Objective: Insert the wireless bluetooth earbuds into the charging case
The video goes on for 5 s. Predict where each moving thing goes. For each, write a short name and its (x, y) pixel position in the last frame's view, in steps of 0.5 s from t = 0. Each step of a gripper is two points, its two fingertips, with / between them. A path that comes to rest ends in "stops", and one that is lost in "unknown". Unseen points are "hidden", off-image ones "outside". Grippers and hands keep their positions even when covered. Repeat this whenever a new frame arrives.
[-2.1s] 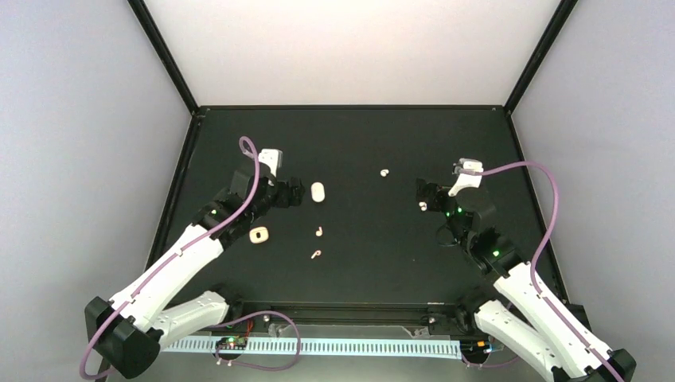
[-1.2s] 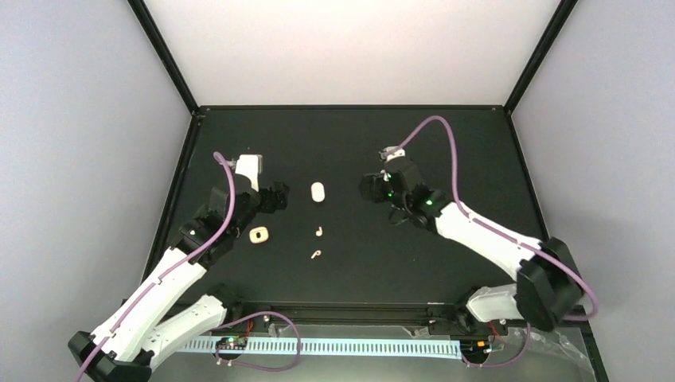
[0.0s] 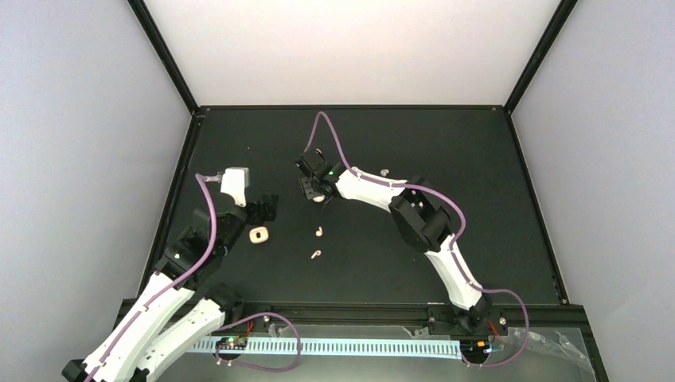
white charging case: (317, 192) (320, 194) (351, 212) (369, 232) hidden (374, 238) hidden hidden (354, 224) stops
left gripper: (277, 199)/(275, 216) (280, 199)/(276, 216) (281, 199)/(277, 216) (287, 200)/(283, 218) (291, 202)/(286, 219) (292, 203)/(287, 219) (292, 203)/(287, 219) (307, 208)/(302, 221) (331, 218)/(327, 226) (346, 225)/(342, 234) (352, 222)/(349, 232)
right gripper: (310, 197)/(326, 193) (314, 198)/(328, 194) (344, 216)/(358, 212) (363, 236)/(377, 231) (369, 243)/(383, 238) (368, 243)/(382, 238) (369, 243)/(383, 237) (365, 240)/(377, 233) (354, 234)/(362, 224) stops

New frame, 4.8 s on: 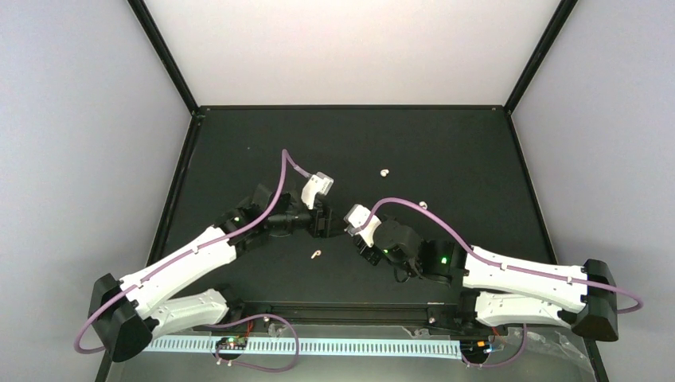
white charging case: (352, 227) (351, 226) (351, 226) (349, 222) (335, 208) (325, 223) (324, 233) (324, 230) (324, 231) (315, 229) (307, 227)
left gripper: (351, 223)/(348, 232) (353, 221)/(350, 231) (353, 222)/(350, 231) (351, 218)/(348, 227) (337, 205)/(333, 217) (325, 218)/(324, 232) (324, 227)/(322, 242) (324, 224)/(322, 239) (322, 226)/(321, 242) (314, 226)/(313, 242) (306, 225)/(305, 241)
right gripper: (350, 235)/(359, 225) (349, 234)/(358, 224) (349, 235)/(358, 223) (348, 232)/(364, 213) (351, 209)/(383, 183) (341, 220)/(365, 188) (334, 241)/(351, 204) (332, 237)/(352, 201) (335, 227)/(358, 195) (363, 210)/(373, 188) (393, 196)/(391, 184)

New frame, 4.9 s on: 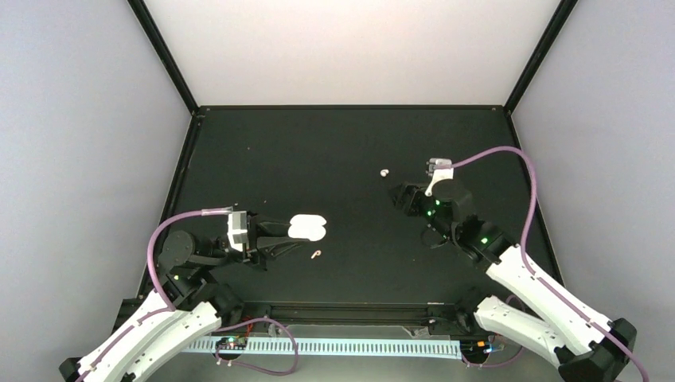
right gripper: (389, 194)/(387, 181) (418, 210)/(417, 200) (434, 217)/(431, 204) (433, 218)/(429, 203) (430, 217)/(426, 203) (427, 217)/(423, 203) (425, 217)/(419, 204) (424, 217)/(419, 204) (426, 209)/(420, 198) (425, 209)/(418, 198) (420, 212)/(413, 200)

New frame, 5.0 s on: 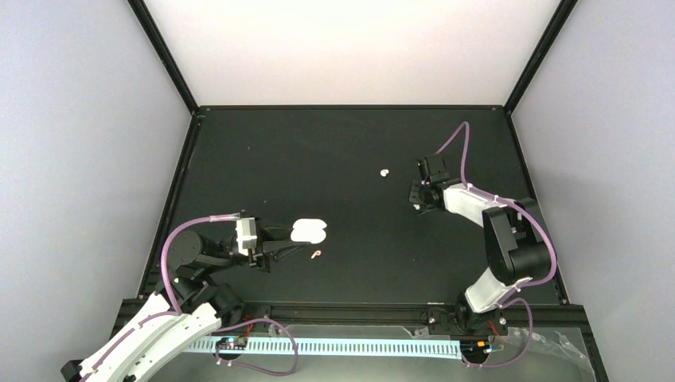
white charging case: (308, 231) (309, 232) (309, 232) (309, 233) (309, 233) (309, 235) (309, 237) (318, 241) stops
white earbud: (418, 206) (419, 209) (421, 211) (421, 212) (421, 213) (412, 206) (394, 191) (362, 230) (336, 242) (329, 244) (325, 245)
right gripper: (420, 212)/(412, 201) (421, 215)/(414, 205) (422, 217)/(415, 207) (423, 217)/(416, 208) (424, 219)/(417, 210) (414, 211)/(410, 204) (397, 196)/(397, 190) (367, 233)/(367, 228) (340, 243)/(340, 239) (333, 246)/(333, 241) (329, 247)/(329, 242)

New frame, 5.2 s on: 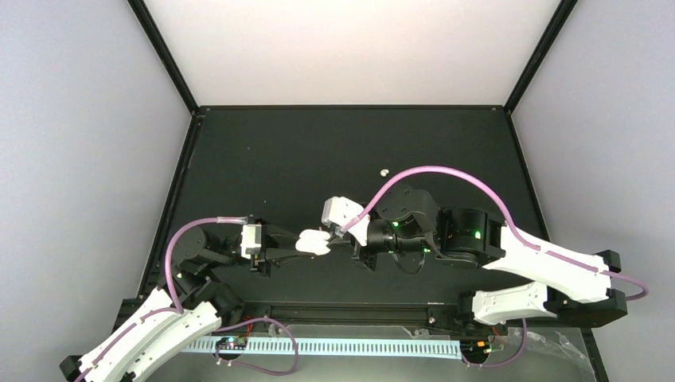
right gripper: (328, 247)/(328, 242) (326, 247)/(326, 242) (329, 249)/(329, 243) (333, 249)/(333, 243) (358, 217)/(356, 210) (382, 186)/(380, 177) (389, 178)/(383, 166) (390, 177)/(381, 162) (389, 177)/(380, 163) (388, 177)/(379, 165) (385, 177)/(374, 167)

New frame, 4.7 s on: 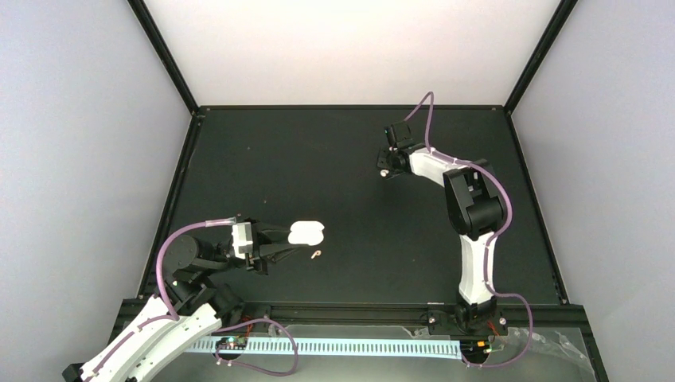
white earbud: (384, 172) (379, 174) (373, 176) (373, 176) (374, 176) (376, 175) (377, 174) (379, 174) (384, 176) (380, 183) (378, 188)
right gripper: (388, 177)/(379, 166) (382, 177)/(372, 168) (376, 178)/(364, 172) (376, 178)/(362, 171) (375, 180)/(362, 173) (375, 181)/(364, 175) (376, 181)/(368, 174) (378, 182)/(371, 173) (382, 183)/(374, 174) (382, 188)/(367, 179) (381, 188)/(362, 180)

